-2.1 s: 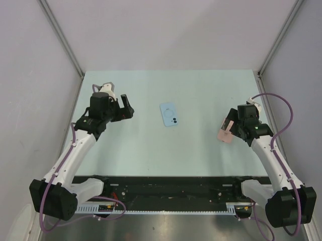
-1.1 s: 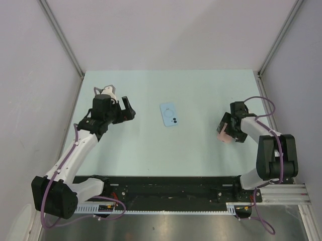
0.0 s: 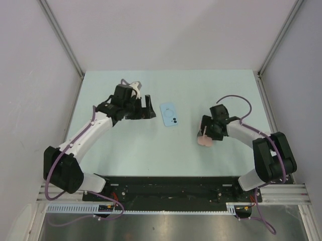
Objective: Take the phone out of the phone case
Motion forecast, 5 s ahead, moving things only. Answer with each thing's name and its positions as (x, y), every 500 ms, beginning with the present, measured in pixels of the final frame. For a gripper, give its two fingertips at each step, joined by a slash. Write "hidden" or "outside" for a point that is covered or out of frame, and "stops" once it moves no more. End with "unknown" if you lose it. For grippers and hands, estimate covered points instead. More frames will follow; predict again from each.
pink phone case: (206, 134) (192, 141) (189, 141) (187, 142) (186, 141) (180, 139) hidden hidden (188, 120) (181, 118) (174, 117)
purple phone with black screen: (206, 134) (192, 141) (189, 141) (187, 142) (186, 141) (180, 139) hidden hidden (187, 120) (181, 118) (174, 117)
robot's left gripper: (140, 116)/(155, 115) (165, 134)/(175, 127) (177, 141)/(187, 134) (182, 141)/(188, 137) (184, 138)/(186, 137) (177, 136)/(178, 135) (172, 135)/(174, 134) (170, 134)/(183, 128) (164, 117)/(173, 109) (173, 118)/(174, 110) (175, 116)/(174, 110)
robot's right gripper: (199, 135)/(211, 138) (186, 144)/(198, 146) (182, 144)/(193, 147) (181, 144)/(191, 146) (181, 142)/(194, 144) (170, 142)/(187, 138) (173, 143)/(178, 141) (179, 139)/(180, 139) (194, 124)/(195, 124) (185, 123)/(185, 123) (178, 122)/(178, 122)

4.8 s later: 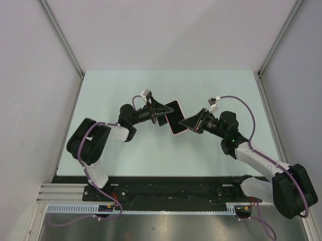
pink phone case: (176, 117) (172, 115) (172, 106) (172, 105) (169, 101) (169, 99) (169, 97) (170, 96) (169, 95) (168, 90) (165, 81)
purple phone with black screen: (176, 117) (172, 115) (172, 106) (172, 105) (169, 101) (169, 99) (169, 97) (170, 96) (169, 95) (168, 90) (165, 81)
robot's left gripper: (175, 117)/(173, 110) (175, 113)/(175, 112) (175, 103)/(175, 103) (175, 102)/(175, 102) (172, 99)/(172, 98) (171, 96)/(171, 95) (172, 94)/(172, 93) (172, 93)/(172, 93) (172, 92)/(172, 91) (171, 86)/(171, 86) (167, 77)/(166, 77)
robot's right gripper: (180, 122)/(180, 122) (176, 120)/(176, 121) (178, 119)/(180, 122) (180, 116)/(180, 117) (177, 111)/(177, 112) (178, 108)/(178, 109) (182, 103)/(181, 105) (186, 99)/(181, 103) (182, 102)/(181, 103) (182, 97)/(181, 98) (181, 89)/(179, 90)

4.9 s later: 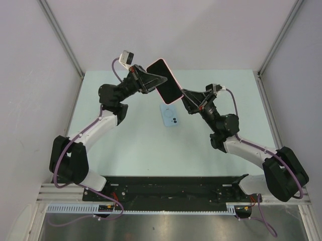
pink phone case: (165, 81) (161, 79) (158, 77) (156, 73) (155, 71) (155, 76) (164, 89) (186, 99) (205, 113) (201, 130) hidden
purple phone with black screen: (165, 81) (161, 79) (158, 77) (156, 73) (155, 71) (155, 76) (164, 89) (186, 99) (204, 113) (201, 130) hidden
robot's left gripper: (168, 78)/(167, 77) (164, 74)/(163, 74) (161, 72)/(160, 72) (159, 69)/(158, 69) (158, 67)/(157, 66) (159, 70)/(158, 70) (172, 91)/(168, 85) (177, 102)/(175, 95) (172, 111)/(177, 105) (164, 121)/(175, 115) (165, 125)/(175, 120)
robot's right gripper: (182, 89)/(180, 90) (180, 85)/(178, 86) (176, 85)/(174, 86) (174, 81)/(173, 82) (165, 79)/(166, 79) (159, 87)/(159, 87) (168, 102)/(169, 102) (196, 103)/(196, 103) (219, 118)/(220, 118) (203, 134)/(205, 134) (200, 133)/(202, 133)

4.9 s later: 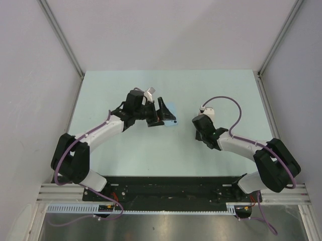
pink phone case: hidden (199, 123) (198, 122) (195, 127) (192, 127) (186, 124) (187, 125) (195, 130) (205, 133) (210, 131) (210, 130)
purple phone with black screen: hidden (198, 123) (197, 122) (194, 127) (191, 127) (183, 123) (183, 125) (192, 130) (198, 132) (202, 131) (202, 130)
robot's left gripper: (164, 123)/(175, 118) (166, 129)/(177, 125) (168, 132)/(179, 128) (170, 132)/(182, 128) (170, 134)/(182, 130) (172, 132)/(185, 130) (171, 133)/(184, 131) (169, 132)/(182, 131) (169, 132)/(182, 132) (184, 138)/(196, 142) (187, 132)/(199, 138)
robot's right gripper: (200, 134)/(202, 134) (198, 132)/(201, 132) (196, 129)/(197, 129) (195, 138)/(197, 138) (191, 138)/(195, 138) (186, 134)/(191, 135) (186, 133)/(192, 134) (195, 137)/(195, 137) (210, 142)/(211, 142) (213, 139)/(214, 139) (211, 139)/(212, 139)

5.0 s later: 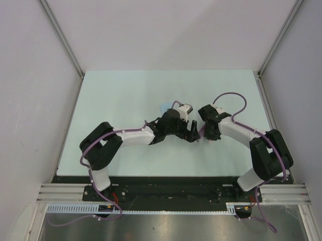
pink phone case: (210, 130) (214, 131) (231, 132) (238, 133) stops
purple phone with black screen: (202, 130) (196, 129) (196, 129) (196, 129) (196, 129) (196, 129) (196, 129) (199, 128) (209, 127) (216, 127) (216, 127)
phone in light blue case: (169, 114) (169, 114) (169, 114) (169, 114) (169, 114) (168, 117) (167, 119) stops
robot's left gripper: (188, 130)/(200, 137) (194, 129)/(205, 135) (183, 122)/(195, 127) (160, 113)/(175, 114) (162, 118)/(178, 119) (163, 119)/(176, 119) (158, 126)/(170, 126) (150, 129)/(162, 129) (151, 130)/(167, 129) (159, 127)/(175, 126) (160, 124)/(173, 123)
robot's right gripper: (211, 139)/(211, 139) (213, 139)/(213, 139) (231, 131)/(237, 136) (234, 121)/(245, 133) (219, 124)/(231, 134) (219, 125)/(232, 135) (206, 124)/(219, 132) (174, 126)/(186, 131) (195, 123)/(208, 129) (188, 120)/(200, 125) (189, 123)/(202, 128)

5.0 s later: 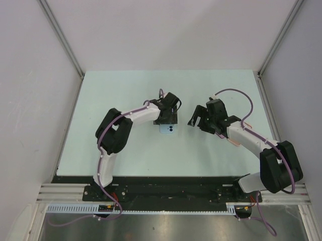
phone in light blue case: (168, 122) (167, 125) (168, 125) (168, 124) (167, 127) (171, 128) (172, 130) (184, 120) (184, 118) (180, 121) (179, 122)
robot's left gripper: (160, 124)/(173, 123) (163, 129)/(174, 127) (158, 126)/(174, 126) (160, 127)/(175, 128) (160, 130)/(174, 131) (167, 132)/(180, 133) (169, 133)/(181, 134) (164, 119)/(175, 117) (170, 114)/(173, 111) (173, 114)/(175, 111) (175, 115)/(176, 113)
robot's right gripper: (189, 123)/(202, 128) (187, 119)/(197, 126) (183, 120)/(192, 128) (184, 119)/(194, 127) (187, 118)/(196, 127) (182, 119)/(190, 128) (174, 126)/(175, 127) (184, 114)/(184, 114) (181, 111)/(181, 112) (176, 114)/(176, 115) (175, 115)/(175, 115)

